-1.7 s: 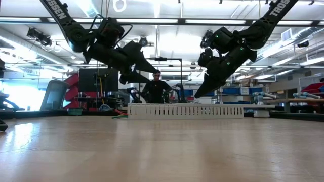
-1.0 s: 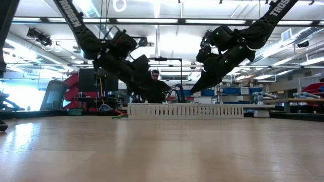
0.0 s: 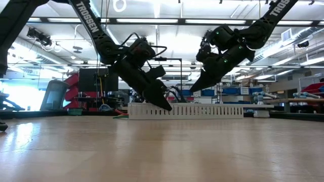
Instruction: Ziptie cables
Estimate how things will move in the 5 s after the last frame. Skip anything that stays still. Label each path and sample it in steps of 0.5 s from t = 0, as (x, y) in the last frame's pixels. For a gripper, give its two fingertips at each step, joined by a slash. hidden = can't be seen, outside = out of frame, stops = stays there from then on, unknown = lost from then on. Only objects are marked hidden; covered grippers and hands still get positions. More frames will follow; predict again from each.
white slotted cable duct: (186, 111) (185, 111) (185, 111) (184, 111) (179, 111) (172, 111) (163, 110) (157, 111) stops
white duct cover: (222, 105) (221, 105) (220, 105) (219, 105) (213, 105) (206, 104) (198, 104) (192, 104) stops
red and green cable bundle: (121, 115) (121, 115) (121, 115) (119, 115) (114, 115) (107, 114) (96, 113) (88, 114) stops
robot's left gripper: (167, 108)/(171, 109) (168, 108)/(171, 109) (167, 108)/(169, 110) (165, 109)/(169, 111) (161, 104)/(164, 106) (153, 109)/(156, 111) (143, 103)/(144, 104) (135, 106)/(134, 106) (134, 106)/(133, 106) (129, 97)/(129, 96) (127, 100)/(129, 99)
robot's right gripper: (190, 90)/(190, 90) (190, 94)/(190, 94) (167, 103)/(167, 103) (169, 86)/(169, 86) (169, 86)/(169, 86) (169, 86)/(169, 86) (169, 86)/(169, 86) (168, 86)/(168, 86) (169, 88)/(169, 88) (171, 91)/(171, 91) (169, 88)/(169, 88)

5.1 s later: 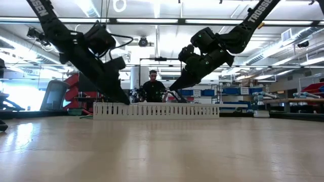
white duct cover: (192, 104) (193, 104) (193, 104) (188, 104) (183, 104) (181, 104) (181, 104) (182, 104) (184, 104) (181, 104) (176, 104)
red and green cable bundle: (87, 114) (89, 114) (89, 114) (89, 114) (89, 114) (89, 114) (89, 114) (90, 115) (92, 114) stops
robot's left gripper: (127, 103)/(129, 103) (128, 110)/(130, 112) (128, 110)/(130, 112) (128, 110)/(129, 112) (127, 110)/(129, 112) (127, 101)/(130, 101) (112, 106)/(113, 105) (113, 108)/(114, 107) (113, 114)/(115, 114) (117, 112)/(119, 113) (118, 111)/(119, 113)
robot's right gripper: (169, 88)/(169, 88) (169, 87)/(169, 87) (170, 92)/(170, 92) (152, 106)/(152, 106) (151, 75)/(151, 75) (156, 81)/(156, 81) (158, 83)/(158, 83) (158, 83)/(158, 83) (158, 83)/(158, 83) (165, 92)/(165, 92) (151, 104)/(151, 104)

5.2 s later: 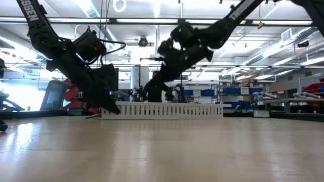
robot's left gripper: (118, 111)/(119, 112) (122, 105)/(125, 106) (110, 101)/(111, 100) (101, 110)/(102, 110) (104, 110)/(105, 110) (104, 110)/(105, 109) (105, 109)/(105, 109) (105, 109)/(105, 109) (107, 107)/(107, 107) (110, 103)/(111, 103) (110, 103)/(112, 101)
robot's right gripper: (149, 86)/(149, 86) (154, 80)/(154, 80) (154, 81)/(154, 81) (155, 82)/(155, 82) (154, 81)/(154, 81) (146, 100)/(146, 100) (129, 99)/(129, 99) (145, 105)/(145, 105) (132, 91)/(132, 91) (145, 92)/(145, 92) (153, 87)/(153, 87)

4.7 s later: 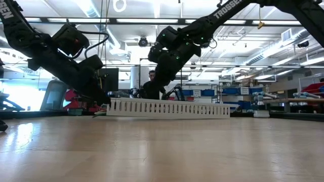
white duct cover: (178, 102) (178, 103) (177, 103) (177, 104) (177, 104) (176, 104) (174, 104) stops
robot's left gripper: (110, 103)/(111, 102) (110, 103)/(113, 100) (105, 110)/(106, 108) (108, 107)/(106, 107) (114, 111)/(114, 111) (114, 113)/(114, 113) stops
robot's right gripper: (147, 91)/(147, 91) (159, 87)/(159, 87) (160, 90)/(160, 90) (159, 89)/(159, 89) (158, 88)/(158, 88) (157, 90)/(157, 90) (146, 106)/(146, 106) (133, 93)/(133, 93) (156, 102)/(156, 102) (143, 93)/(143, 93) (156, 105)/(156, 105)

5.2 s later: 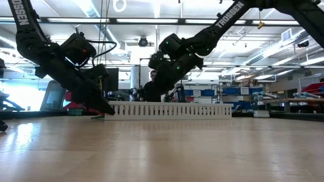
white duct cover: (171, 104) (170, 104) (170, 104) (167, 104) (165, 104) (165, 104) (164, 104) (163, 104) (164, 104) (167, 104) (164, 104)
red and green cable bundle: (98, 115) (98, 115) (98, 115) (99, 115) (99, 115) (99, 115) (100, 115) (101, 116) (103, 116) (106, 116) (106, 116)
robot's left gripper: (114, 113)/(114, 114) (114, 113)/(114, 113) (114, 112)/(115, 113) (115, 111)/(117, 110) (124, 90)/(126, 85) (118, 99)/(119, 94) (108, 111)/(108, 104) (107, 119)/(109, 114) (116, 119)/(119, 117) stops
robot's right gripper: (143, 98)/(143, 98) (170, 101)/(170, 101) (148, 86)/(148, 86) (153, 80)/(153, 80) (165, 75)/(165, 75) (168, 82)/(168, 82) (168, 83)/(168, 83) (168, 85)/(168, 85) (170, 90)/(170, 90) (165, 102)/(165, 102) (144, 89)/(144, 89)

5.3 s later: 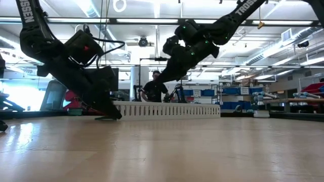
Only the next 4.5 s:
robot's left gripper: (117, 118)/(120, 118) (116, 118)/(119, 117) (116, 86)/(118, 83) (107, 60)/(111, 55) (100, 58)/(104, 52) (90, 55)/(95, 50) (81, 56)/(86, 50) (78, 61)/(84, 56) (76, 69)/(82, 63) (89, 62)/(89, 55)
robot's right gripper: (154, 82)/(154, 82) (168, 82)/(168, 82) (180, 74)/(180, 74) (195, 66)/(195, 66) (214, 62)/(214, 62) (228, 56)/(228, 56) (232, 59)/(232, 59) (246, 71)/(246, 71) (247, 72)/(247, 72) (247, 76)/(247, 76)

